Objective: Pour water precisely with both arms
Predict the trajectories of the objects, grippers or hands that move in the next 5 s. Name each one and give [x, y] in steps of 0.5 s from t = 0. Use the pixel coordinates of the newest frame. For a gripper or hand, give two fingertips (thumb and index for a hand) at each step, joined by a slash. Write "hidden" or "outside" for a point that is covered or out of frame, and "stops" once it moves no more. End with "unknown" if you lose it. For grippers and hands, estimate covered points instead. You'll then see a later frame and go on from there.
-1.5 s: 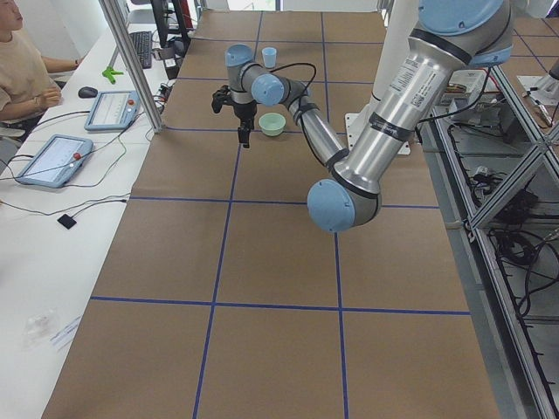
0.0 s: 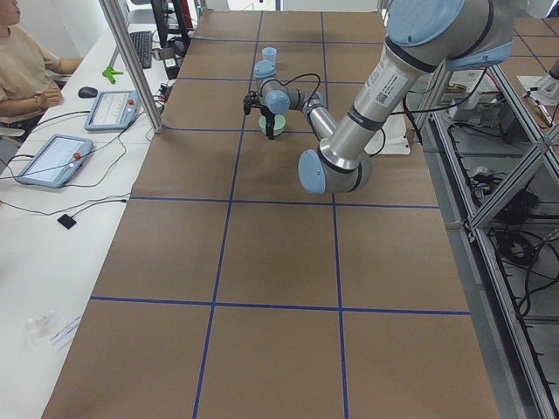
pale green bowl: [272, 124] [272, 124] [271, 124] [268, 121] [265, 119] [259, 130] [250, 151] [252, 184] [254, 211] [256, 224] [257, 237]
human hand (person's right) on the left: [59, 92]/[62, 97] [57, 77]/[61, 82] [55, 64]/[60, 67] [59, 66]/[64, 69] [62, 68]/[67, 71] [63, 69]/[67, 72] [61, 70]/[65, 73] [66, 74]/[70, 75] [70, 76]/[74, 75] [72, 73]/[76, 72] [74, 70]/[78, 69]
robot's left gripper: [271, 140]/[273, 126] [272, 137]/[273, 129] [270, 136]/[271, 132] [270, 132]/[270, 132] [268, 129]/[268, 129] [259, 134]/[259, 134] [251, 164]/[251, 163] [251, 199]/[251, 198] [255, 223]/[256, 222] [258, 236]/[258, 236] [257, 244]/[257, 243]

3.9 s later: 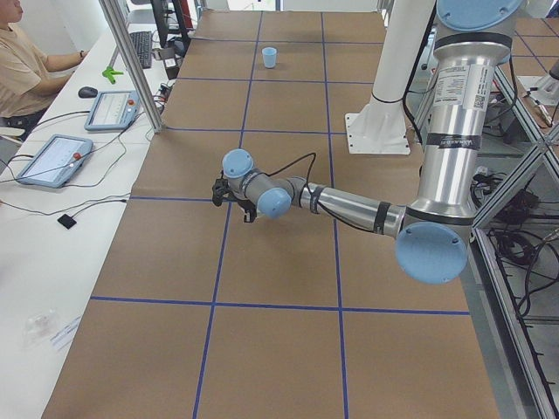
pale green bowl: [254, 208] [255, 221] [256, 234] [257, 240] [257, 240] [257, 240] [257, 240] hidden hidden hidden hidden
human hand (person's right) on the left: [69, 77]/[73, 76] [71, 74]/[75, 73] [73, 71]/[78, 70] [72, 73]/[76, 72] [67, 78]/[72, 79] [63, 84]/[67, 85] [65, 82]/[69, 82] stops
robot's left gripper: [254, 217]/[254, 216] [258, 233]/[258, 233] [257, 242]/[257, 242] [256, 247]/[256, 242] [254, 250]/[255, 237] [237, 250]/[242, 225] [222, 267]/[233, 241] [220, 289]/[234, 262] [220, 306]/[235, 276] [222, 321]/[235, 287] [220, 327]/[234, 293]

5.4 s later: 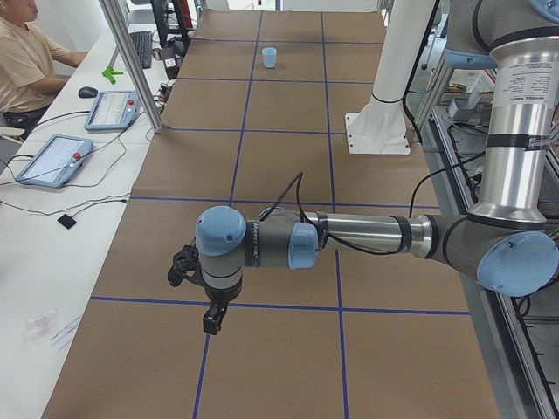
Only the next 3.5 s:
green-handled reacher stick: [113, 66] [113, 66] [113, 66] [113, 66] [113, 66] [110, 64] [101, 56] [95, 51]
human hand (person's right) on the left: [67, 79]/[72, 79] [67, 79]/[72, 79] [67, 79]/[72, 79] [67, 79]/[72, 79] [70, 66]/[76, 68] [74, 58]/[81, 60] [81, 58]/[86, 61] [85, 58]/[89, 62]

